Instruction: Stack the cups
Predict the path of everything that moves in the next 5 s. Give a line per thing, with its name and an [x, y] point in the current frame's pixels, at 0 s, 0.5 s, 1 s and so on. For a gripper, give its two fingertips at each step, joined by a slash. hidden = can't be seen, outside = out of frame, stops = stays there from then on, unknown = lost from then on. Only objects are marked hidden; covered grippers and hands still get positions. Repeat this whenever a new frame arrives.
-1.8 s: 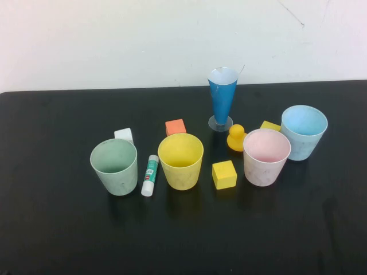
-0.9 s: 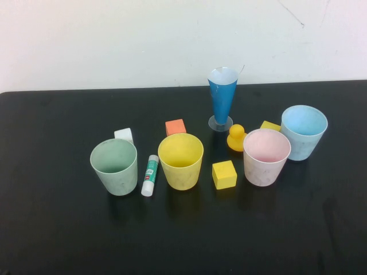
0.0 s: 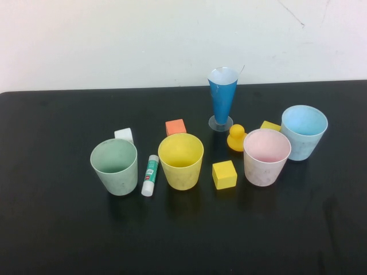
green cup: [115, 167] [115, 167] [115, 167] [115, 167] [114, 167] [115, 157] [134, 118] [167, 141] [173, 149] [178, 156] [180, 157]
robot's left gripper: outside outside outside [104, 134]/[104, 134] [123, 149]/[146, 164] [132, 166]/[134, 167] [163, 96]/[163, 96] [192, 131]/[193, 132] [171, 78]/[179, 83] outside outside
robot's right gripper: outside outside outside outside outside outside outside outside outside [343, 120]/[358, 109] [312, 131]/[323, 125]

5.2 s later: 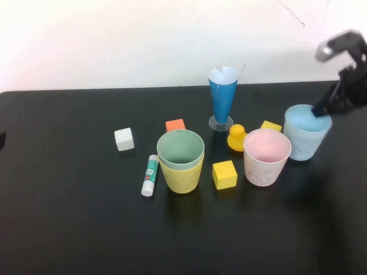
light blue cup: [307, 132] [288, 107] [271, 148] [270, 151] [269, 154] [268, 154] [261, 142] [228, 125] [191, 128] [187, 134] [183, 140]
pink cup: [266, 157] [267, 158] [269, 163] [268, 163] [267, 162] [266, 162] [259, 151] [225, 136] [189, 138] [186, 143] [182, 148]
robot's left gripper: outside outside outside outside outside outside outside outside outside [6, 241]/[6, 241] [14, 237]/[14, 237]
robot's right gripper: [312, 118]/[313, 117] [282, 87]/[283, 87] [271, 128]/[271, 127] [269, 128]/[270, 126] [273, 120]/[275, 118] [265, 136]/[271, 125] [261, 147]/[263, 145] [222, 108]/[223, 106] [185, 117]/[186, 115] [184, 132]/[186, 127] [190, 85]/[194, 77]

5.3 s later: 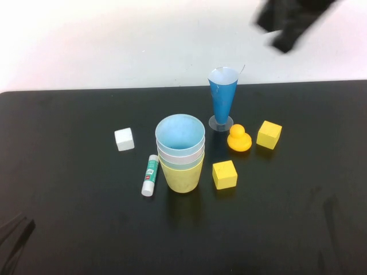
robot's left gripper: [16, 236]/[16, 236] [18, 236]/[19, 236] [20, 237]/[20, 237] [20, 237]/[20, 237] outside outside outside stops
robot's right gripper: [257, 30]/[258, 30] outside outside outside outside outside outside outside outside outside outside

